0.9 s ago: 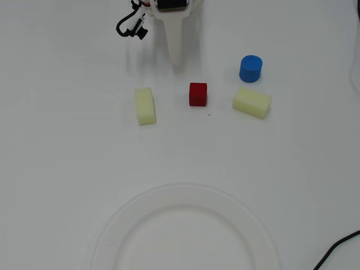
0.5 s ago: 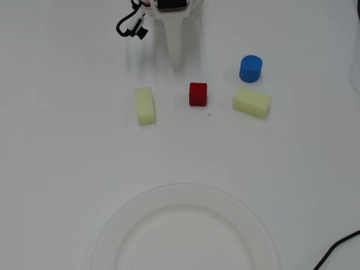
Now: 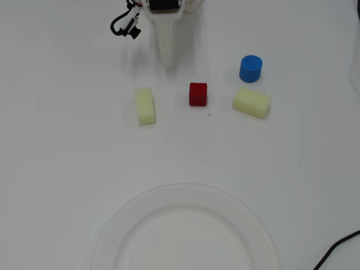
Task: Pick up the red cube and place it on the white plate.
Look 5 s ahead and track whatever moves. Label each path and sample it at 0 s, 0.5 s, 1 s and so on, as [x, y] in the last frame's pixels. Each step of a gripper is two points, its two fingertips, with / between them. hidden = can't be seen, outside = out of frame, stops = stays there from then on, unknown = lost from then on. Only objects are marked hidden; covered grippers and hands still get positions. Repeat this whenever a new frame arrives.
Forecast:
red cube: [198, 94] [198, 94] [198, 94] [198, 94] [198, 92] [197, 78] [181, 81] [191, 150] [200, 220] [203, 224] [204, 225]
white robot gripper: [168, 65]/[169, 63] [199, 77]/[196, 67] [208, 91]/[205, 75] [204, 105]/[201, 86] [199, 103]/[197, 91] [197, 88]/[196, 78] [179, 89]/[181, 82] [185, 152]/[187, 144] [191, 214]/[193, 206] [185, 116]/[186, 108] [181, 86]/[182, 80]

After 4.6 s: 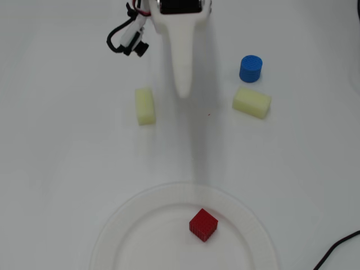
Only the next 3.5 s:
white robot gripper: [183, 97]/[184, 89] [181, 83]/[181, 78] [178, 69]/[178, 66] [174, 65]/[175, 63] [170, 63]/[171, 62] stops

